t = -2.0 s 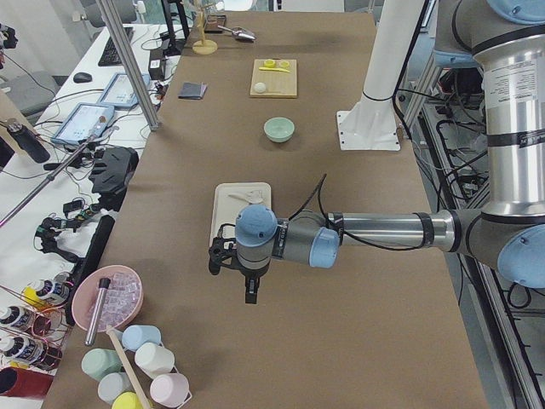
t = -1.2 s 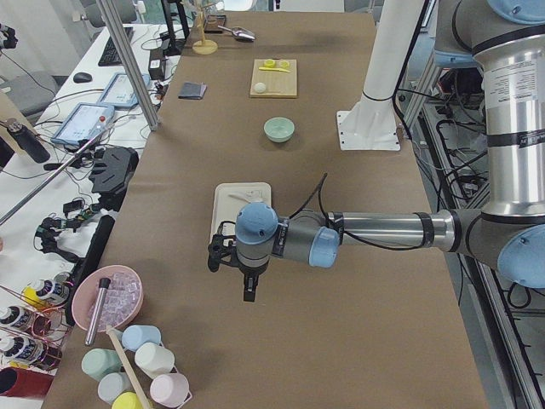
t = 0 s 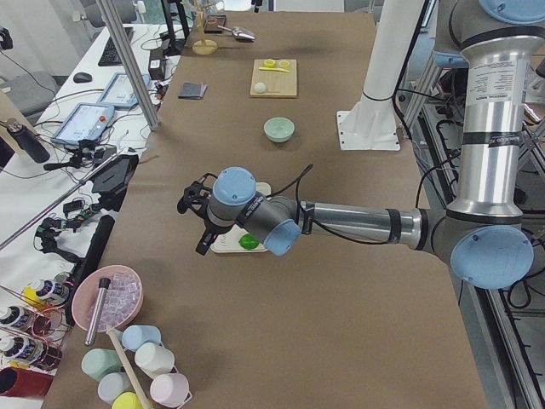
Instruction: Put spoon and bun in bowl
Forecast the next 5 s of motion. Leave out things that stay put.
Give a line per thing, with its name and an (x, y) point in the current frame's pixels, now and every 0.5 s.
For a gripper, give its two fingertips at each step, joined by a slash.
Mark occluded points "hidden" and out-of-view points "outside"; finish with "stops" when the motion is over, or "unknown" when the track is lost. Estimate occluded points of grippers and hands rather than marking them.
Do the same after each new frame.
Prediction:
white spoon: hidden hidden hidden hidden hidden (247, 199) (247, 199) (251, 186) (260, 160) (269, 133) (272, 128)
robot's left gripper: (204, 250)/(220, 225) (207, 223)/(221, 201) (213, 209)/(225, 188) (224, 201)/(234, 184) (237, 201)/(246, 187) (240, 204)/(248, 193) (242, 201)/(246, 194) (243, 192)/(244, 191) (248, 160)/(248, 158) (270, 129)/(270, 128) (274, 127)/(274, 126)
robot's right gripper: (256, 13)/(253, 5) (255, 28)/(254, 21) (256, 54)/(257, 46) (258, 62)/(259, 53) stops

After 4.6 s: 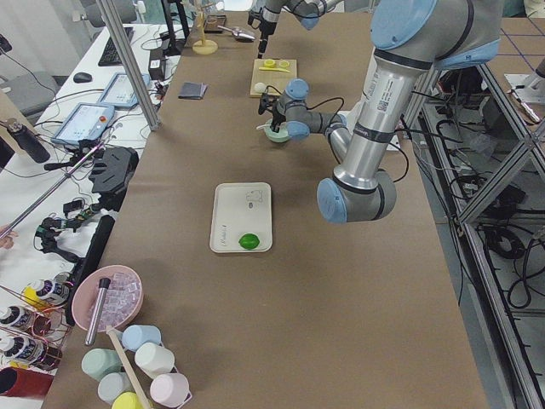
white bun: (260, 87) (260, 87) (260, 87) (260, 87) (260, 87) (260, 87) (260, 87) (260, 87) (260, 87) (260, 87) (265, 101)
robot's left gripper: (273, 127)/(273, 126) (274, 127)/(274, 126) (270, 133)/(272, 126) (246, 145)/(253, 128) (214, 194)/(227, 176) (205, 225)/(221, 208) stops
robot's right gripper: (259, 59)/(259, 51) (259, 59)/(259, 51) (259, 59)/(259, 51) (259, 62)/(261, 55) (262, 75)/(264, 65) (261, 87)/(262, 77) (256, 93)/(256, 84) (256, 91)/(257, 83) (260, 92)/(260, 85) (258, 91)/(258, 89) (262, 108)/(263, 106)

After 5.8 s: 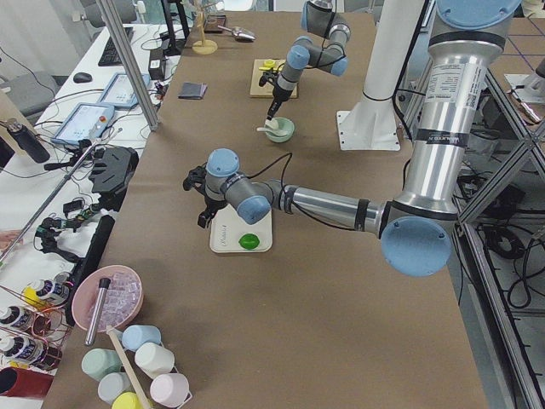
robot's left gripper: (206, 225)/(221, 207) (206, 225)/(221, 207) (207, 238)/(221, 217) (221, 270)/(231, 244) (231, 284)/(238, 256) (230, 276)/(237, 247) (230, 269)/(237, 241) stops
robot's right gripper: (268, 121)/(271, 117) (264, 114)/(269, 102) (241, 83)/(242, 70) (236, 39)/(234, 29) (259, 20)/(257, 10) (272, 8)/outside stops

